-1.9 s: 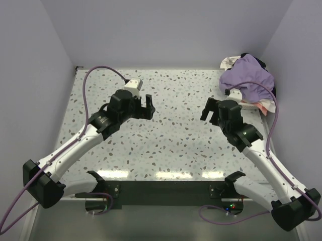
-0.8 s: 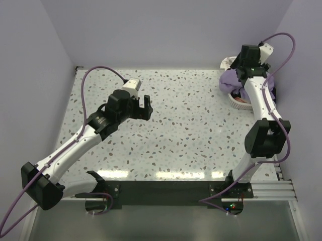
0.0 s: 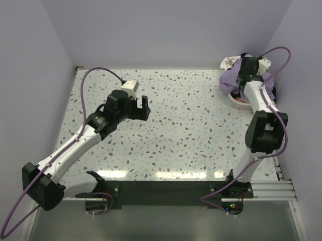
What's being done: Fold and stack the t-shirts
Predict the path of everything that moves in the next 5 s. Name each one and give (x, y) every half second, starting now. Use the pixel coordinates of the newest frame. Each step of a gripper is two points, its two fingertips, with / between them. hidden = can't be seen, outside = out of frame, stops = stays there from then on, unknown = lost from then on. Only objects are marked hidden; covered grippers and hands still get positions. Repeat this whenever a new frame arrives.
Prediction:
purple t-shirt: (247, 80) (247, 79) (236, 73) (178, 84) (152, 128) (152, 130) (151, 131) (150, 131) (146, 125) (144, 122) (144, 121)
robot's left gripper: (133, 107)/(150, 110) (133, 107)/(150, 111) (134, 108)/(151, 111) (133, 107)/(150, 109) (130, 112)/(146, 112) (125, 131)/(137, 127) (123, 136)/(131, 131) (125, 123)/(128, 120) (121, 106)/(123, 104) (122, 94)/(124, 93) (125, 92)/(127, 91)
robot's right gripper: (245, 83)/(248, 85) (248, 77)/(248, 77) (234, 47)/(234, 47) (185, 36)/(185, 36) (197, 95)/(206, 97) (168, 117)/(178, 116) (159, 111)/(169, 107) (156, 114)/(164, 108) (153, 114)/(161, 108) (158, 108)/(160, 106) (155, 106)/(161, 101)

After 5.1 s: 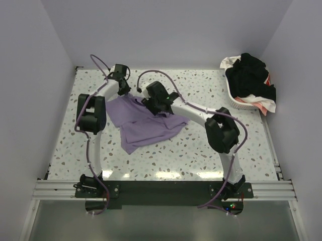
purple t-shirt: (144, 121) (144, 121) (148, 116) (150, 117) (152, 117) (152, 117) (152, 117) (152, 117) (150, 114) (141, 94) (146, 94)
robot's left gripper: (125, 93)/(127, 92) (124, 93)/(126, 92) (125, 90)/(127, 89) (123, 84)/(129, 82) (120, 118)/(127, 114) (126, 120)/(131, 117) (128, 121)/(132, 118) (128, 122)/(131, 121) (127, 120)/(127, 120) (99, 44)/(99, 44) (84, 62)/(84, 62)
robot's right gripper: (153, 110)/(159, 104) (157, 112)/(159, 111) (182, 93)/(182, 93) (199, 102)/(199, 102) (200, 102)/(200, 102) (200, 103)/(200, 103) (200, 103)/(200, 103) (199, 102)/(199, 102) (198, 100)/(198, 100) (200, 46)/(200, 46) (215, 57)/(216, 57)

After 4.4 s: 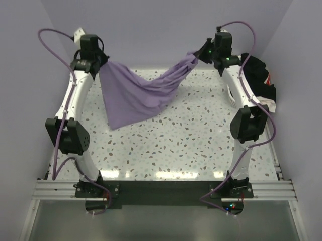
purple t-shirt: (140, 93) (145, 94) (151, 95) (154, 96) (154, 96) (155, 96) (156, 96) (158, 98) (159, 99) stops
robot's left gripper: (103, 58)/(103, 58) (78, 48)/(78, 48) (105, 140)/(110, 134) (101, 135)/(106, 129) (101, 133)/(106, 127) (100, 133)/(105, 128) (102, 138)/(106, 132) (104, 128)/(104, 128) (99, 124)/(99, 124) stops
robot's right gripper: (196, 54)/(196, 55) (219, 45)/(219, 45) (203, 124)/(209, 131) (200, 116)/(208, 121) (202, 114)/(209, 119) (204, 118)/(204, 118) (208, 114)/(208, 114) (214, 119)/(214, 119) (213, 134)/(217, 136) (209, 132)/(214, 135) (211, 133)/(215, 136)

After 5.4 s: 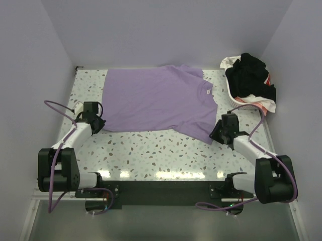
robot's right gripper: (210, 135)/(214, 137) (211, 136)/(211, 136) (208, 137)/(208, 137) (203, 147)/(204, 148) (197, 142)/(203, 144) (187, 126)/(193, 126) (185, 122)/(188, 122) (184, 122)/(187, 122) (185, 123)/(188, 123) (184, 125)/(184, 125) (173, 142)/(174, 142)

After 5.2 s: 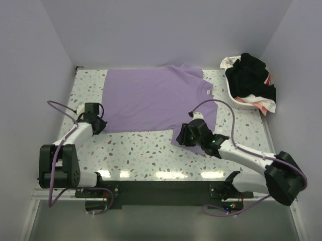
purple t-shirt: (162, 103) (162, 103) (162, 103) (162, 103) (162, 103) (161, 100) (164, 105) (168, 112) (166, 115) stops
robot's left gripper: (102, 127)/(102, 127) (102, 127)/(102, 127) (103, 129)/(103, 129) (103, 131)/(103, 131) (103, 130)/(103, 130) (100, 126)/(100, 126) (88, 114)/(88, 114) (88, 120)/(88, 120) (99, 119)/(99, 119) (99, 118)/(102, 116) (96, 105)/(101, 101)
robot's right gripper: (177, 139)/(182, 139) (213, 127)/(218, 130) (207, 137)/(214, 142) (207, 136)/(212, 140) (208, 135)/(208, 135) (215, 119)/(215, 119) (226, 114)/(226, 114) (227, 126)/(227, 126) (216, 124)/(216, 124) (212, 117)/(215, 118) (209, 112)/(218, 118)

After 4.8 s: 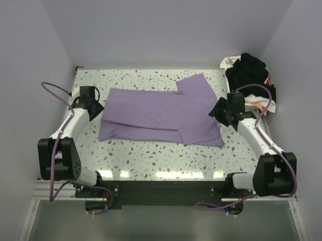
purple t-shirt: (165, 114) (165, 114) (163, 112) (157, 102) stops
robot's left gripper: (94, 115)/(100, 110) (109, 93)/(115, 91) (115, 87)/(119, 86) (108, 81)/(113, 77) (101, 79)/(107, 75) (93, 102)/(96, 98) (98, 109)/(101, 105) (100, 107)/(100, 107) (100, 107)/(100, 107) (100, 106)/(100, 106) (96, 107)/(96, 107)
robot's right gripper: (210, 114)/(218, 119) (203, 95)/(212, 99) (197, 87)/(205, 90) (186, 74)/(196, 78) (187, 68)/(198, 72) (198, 80)/(207, 84) (199, 88)/(208, 92) (200, 98)/(206, 101) (202, 102)/(205, 103) (203, 103)/(203, 103) (209, 105)/(209, 105)

